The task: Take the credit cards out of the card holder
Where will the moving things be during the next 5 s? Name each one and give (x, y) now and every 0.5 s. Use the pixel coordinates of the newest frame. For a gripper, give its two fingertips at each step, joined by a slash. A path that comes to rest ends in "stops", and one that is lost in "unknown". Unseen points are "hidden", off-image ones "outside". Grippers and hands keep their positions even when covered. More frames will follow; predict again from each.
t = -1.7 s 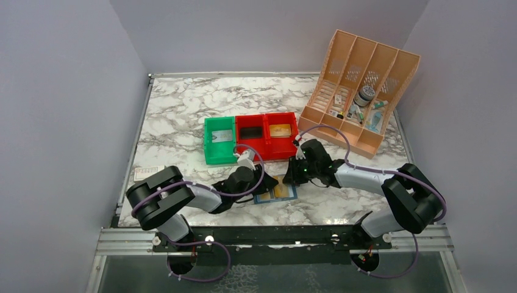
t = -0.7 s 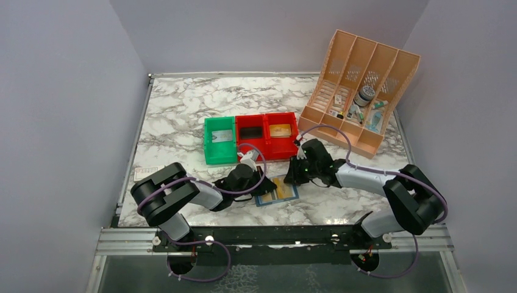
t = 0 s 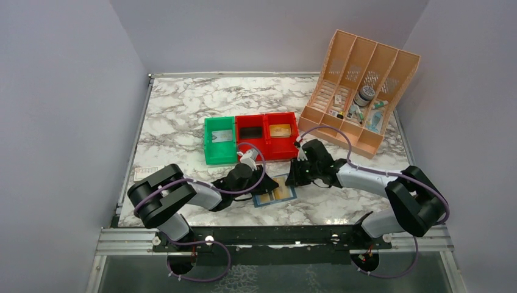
blue card holder: (274, 190) (273, 190) (272, 190) (271, 190) (271, 191) (271, 191) (271, 191) (271, 191) (270, 193) (269, 197) (269, 201)
robot's left gripper: (276, 184)/(278, 184) (271, 183)/(276, 183) (272, 182)/(277, 182) (271, 182)/(278, 182) (271, 184)/(278, 182) (271, 185)/(278, 184) (272, 188)/(279, 187) (272, 188)/(279, 187) (272, 190)/(276, 189) (271, 192)/(274, 191) (265, 191)/(270, 190)

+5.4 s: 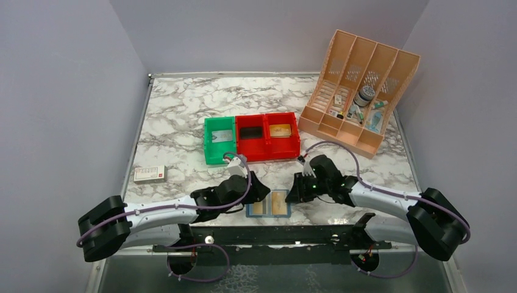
gold credit card: (279, 203) (278, 203) (277, 203) (278, 203) (277, 202) (275, 202) (275, 202) (275, 202) (272, 202) (270, 202) (268, 202)
robot's left gripper: (261, 190)/(269, 189) (268, 203)/(276, 203) (268, 204)/(276, 203) (271, 202)/(279, 202) (269, 203)/(276, 201) (268, 204)/(273, 202) (269, 203)/(271, 203) (268, 204)/(268, 204) (263, 203)/(263, 203) stops
robot's right gripper: (286, 200)/(288, 200) (284, 203)/(287, 202) (284, 202)/(286, 202) (283, 199)/(285, 198) (283, 201)/(285, 201) (281, 201)/(283, 201) (281, 201)/(283, 201) (281, 201)/(283, 201) (281, 200)/(283, 200) (276, 198)/(280, 197) (272, 199)/(276, 199)

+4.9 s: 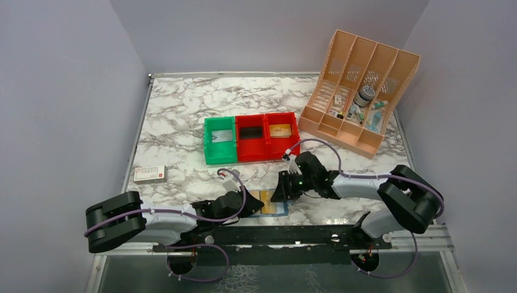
gold credit card: (268, 202) (267, 202) (266, 202) (264, 191) (263, 180) (265, 171) (268, 168) (271, 168) (275, 158) (280, 139) (284, 126)
robot's left gripper: (262, 203)/(263, 203) (264, 203)/(267, 202) (265, 202)/(265, 202) (257, 181)/(257, 181) (263, 169)/(263, 169) (264, 171)/(264, 171) (266, 170)/(266, 170) (268, 169)/(268, 169) (261, 170)/(270, 172) (239, 170)/(256, 168) (233, 174)/(252, 172)
robot's right gripper: (272, 199)/(277, 198) (270, 199)/(274, 198) (272, 197)/(277, 196) (273, 164)/(287, 161) (281, 156)/(291, 154) (274, 169)/(279, 167) (274, 170)/(274, 168) (274, 170)/(274, 170) (275, 168)/(275, 168) (283, 133)/(284, 133) (286, 126)/(287, 126)

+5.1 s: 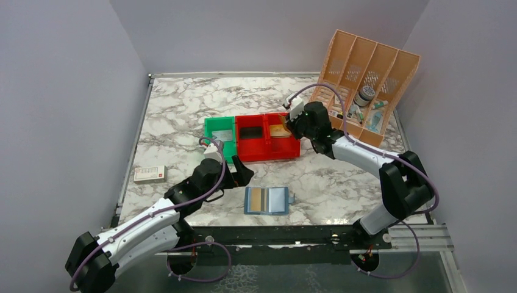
robot's left gripper: (233, 173)/(252, 171) (232, 173)/(251, 172) (232, 173)/(251, 171) (232, 173)/(251, 172) (232, 174)/(251, 172) (232, 174)/(251, 172) (232, 174)/(251, 172) (232, 174)/(252, 173) (235, 176)/(254, 176) (236, 177)/(254, 178) (236, 182)/(254, 184)
robot's right gripper: (286, 126)/(287, 126) (284, 131)/(284, 130) (282, 129)/(282, 128) (281, 131)/(282, 128) (282, 134)/(283, 129) (281, 134)/(283, 128) (280, 135)/(284, 127) (279, 125)/(287, 116) (275, 151)/(284, 150) (264, 181)/(270, 181) (261, 194)/(266, 193)

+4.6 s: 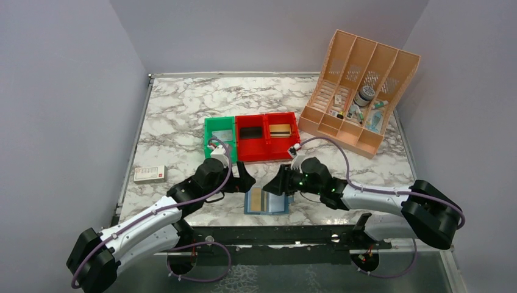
robot's left gripper: (236, 178)/(254, 179) (236, 182)/(254, 185) (240, 183)/(254, 185) (248, 188)/(255, 189) (249, 193)/(255, 194) (250, 191)/(254, 191) (251, 186)/(256, 186) (249, 188)/(257, 189) (249, 188)/(256, 189) (254, 191)/(258, 192) (256, 191)/(258, 191)

